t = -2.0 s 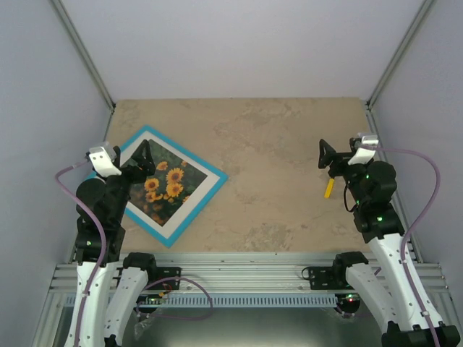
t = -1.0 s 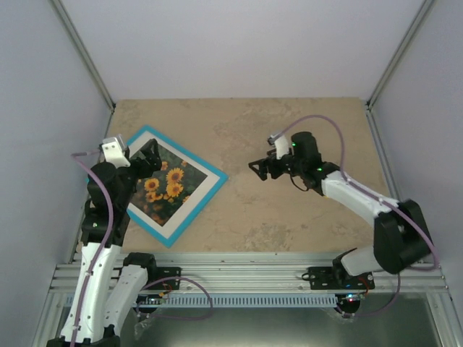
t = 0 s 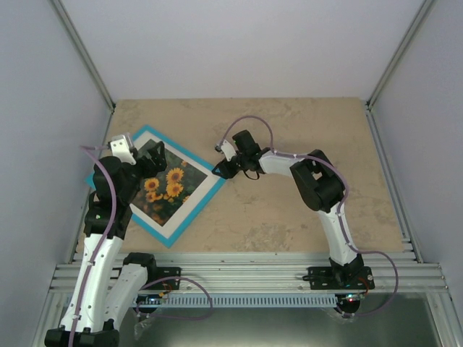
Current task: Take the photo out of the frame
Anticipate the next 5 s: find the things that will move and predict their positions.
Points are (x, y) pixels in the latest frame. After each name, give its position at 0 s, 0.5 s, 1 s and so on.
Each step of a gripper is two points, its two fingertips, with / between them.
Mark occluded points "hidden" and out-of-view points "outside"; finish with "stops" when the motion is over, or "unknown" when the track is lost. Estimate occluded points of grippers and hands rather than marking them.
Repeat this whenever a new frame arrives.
teal picture frame with flower photo: (157, 181) (163, 181) (206, 169) (234, 162) (246, 162) (247, 163) (247, 163) (247, 163) (247, 163) (244, 165) (243, 166)
robot's left gripper: (136, 150)/(163, 143) (138, 150)/(165, 143) (146, 151)/(171, 144) (170, 167)/(191, 159) (185, 187)/(205, 179) (193, 189)/(211, 183) (199, 187)/(212, 184) (203, 186)/(211, 184) (204, 185)/(209, 183) (199, 185)/(205, 183) (198, 184)/(203, 183)
robot's right gripper: (213, 172)/(220, 166) (222, 172)/(225, 169) (260, 177)/(265, 176) (286, 184)/(291, 184) (291, 189)/(296, 189) (290, 185)/(300, 186) (277, 186)/(292, 184) (258, 195)/(279, 184) (245, 204)/(264, 185) (238, 223)/(250, 198) (237, 221)/(244, 198)

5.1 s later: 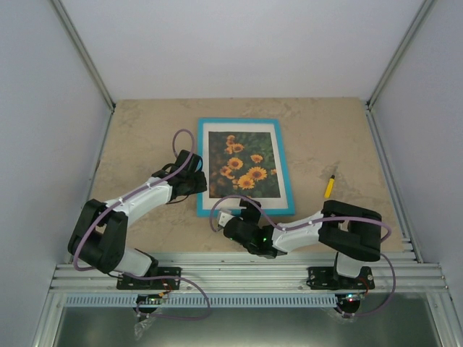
teal picture frame with flower photo: (243, 166) (245, 166) (247, 164) (248, 158) (249, 149) (248, 134) (248, 136) (247, 144) (243, 149) (242, 152) (243, 160)
robot's left gripper: (198, 184)/(203, 183) (199, 184)/(205, 183) (200, 181)/(206, 179) (184, 165)/(195, 157) (177, 166)/(189, 156) (187, 177)/(196, 165) (199, 188)/(208, 174) (204, 196)/(212, 182) (210, 195)/(214, 186) (208, 193)/(210, 188) (208, 194)/(210, 190)
robot's right gripper: (237, 218)/(243, 196) (234, 206)/(236, 194) (237, 201)/(237, 196) (237, 193)/(238, 189) (241, 174)/(246, 170) (255, 161)/(262, 157) (261, 164)/(266, 165) (261, 170)/(265, 173) (258, 174)/(261, 178) (258, 175)/(261, 179) (254, 186)/(265, 199)

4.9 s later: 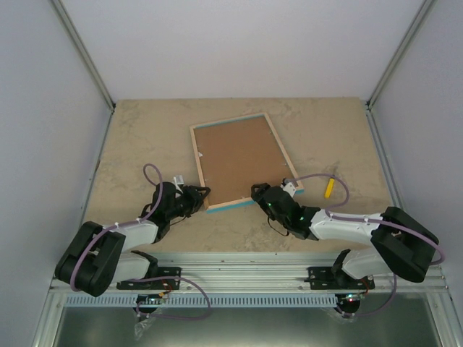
robot's left gripper: (208, 194)/(210, 189) (207, 193)/(210, 189) (206, 194)/(209, 190) (203, 194)/(207, 191) (202, 194)/(206, 191) (201, 198)/(209, 193) (198, 193)/(212, 186) (178, 188)/(200, 178) (161, 154)/(187, 148) (153, 154)/(182, 151) (151, 160)/(179, 156)
robot's right gripper: (253, 186)/(264, 198) (255, 191)/(275, 202) (261, 192)/(284, 192) (276, 179)/(300, 178) (270, 179)/(292, 178) (270, 186)/(290, 184) (273, 195)/(294, 194) (287, 181)/(311, 181) (301, 170)/(328, 174) (316, 182)/(340, 190) (320, 189)/(335, 194)

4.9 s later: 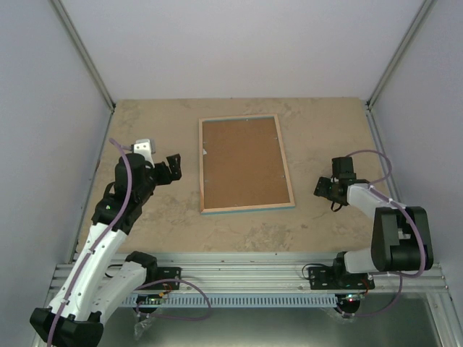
yellow-handled screwdriver: hidden hidden hidden (261, 159) (232, 170) (216, 178) (212, 180) (209, 184) stops
robot's left gripper: (151, 160)/(179, 156) (153, 160)/(181, 157) (160, 159)/(186, 155) (175, 161)/(197, 157) (190, 167)/(206, 160) (199, 168)/(207, 161) (203, 162)/(204, 162) (198, 167)/(198, 166) (196, 170)/(196, 169) stops
robot's right gripper: (319, 189)/(337, 195) (325, 190)/(330, 192) (311, 176)/(316, 177) (270, 172)/(274, 171) (238, 183)/(241, 181) (223, 190)/(226, 187) (218, 191)/(221, 188) (212, 195)/(218, 186) (210, 193)/(216, 184) (209, 189)/(212, 183) (210, 189)/(212, 185)

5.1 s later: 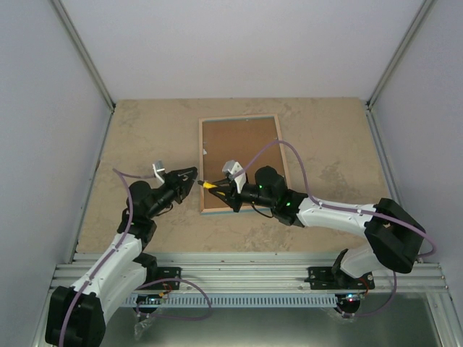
teal picture frame with flower photo: (243, 163) (243, 163) (243, 163) (243, 163) (244, 163) (256, 172) stops
yellow-handled screwdriver: (208, 185) (221, 181) (230, 176) (235, 180) (235, 185) (232, 187) (230, 187) (229, 188) stops
robot's left gripper: (196, 172)/(196, 168) (185, 169)/(195, 159) (182, 170)/(202, 160) (189, 171)/(205, 167) (199, 173)/(206, 171) (209, 176)/(213, 176) (211, 178)/(215, 178) stops
robot's right gripper: (210, 190)/(212, 185) (223, 186)/(225, 182) (234, 180)/(237, 176) (239, 184)/(242, 181) (238, 189)/(241, 186) (237, 191)/(239, 188) (234, 192)/(237, 189) (233, 191)/(235, 188) (231, 193)/(233, 189) stops

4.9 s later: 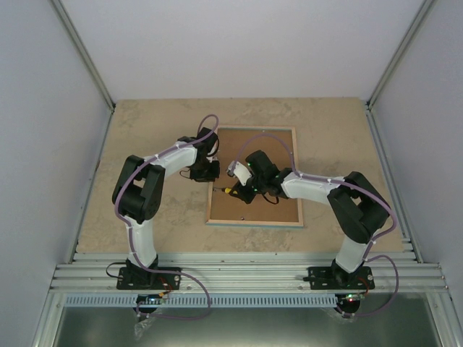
yellow-handled screwdriver: (227, 190) (226, 192) (226, 195) (226, 196) (225, 199) (225, 201) (226, 208) (228, 203) (228, 201) (229, 198) (230, 197)
robot's right gripper: (230, 194)/(232, 191) (229, 196)/(231, 193) (228, 198)/(230, 195) (228, 200)/(230, 196) (228, 203)/(230, 200) (229, 205)/(231, 201) (230, 211)/(232, 207) (233, 206)/(235, 203) (232, 204)/(234, 200) (232, 202)/(235, 199) (234, 200)/(236, 196)

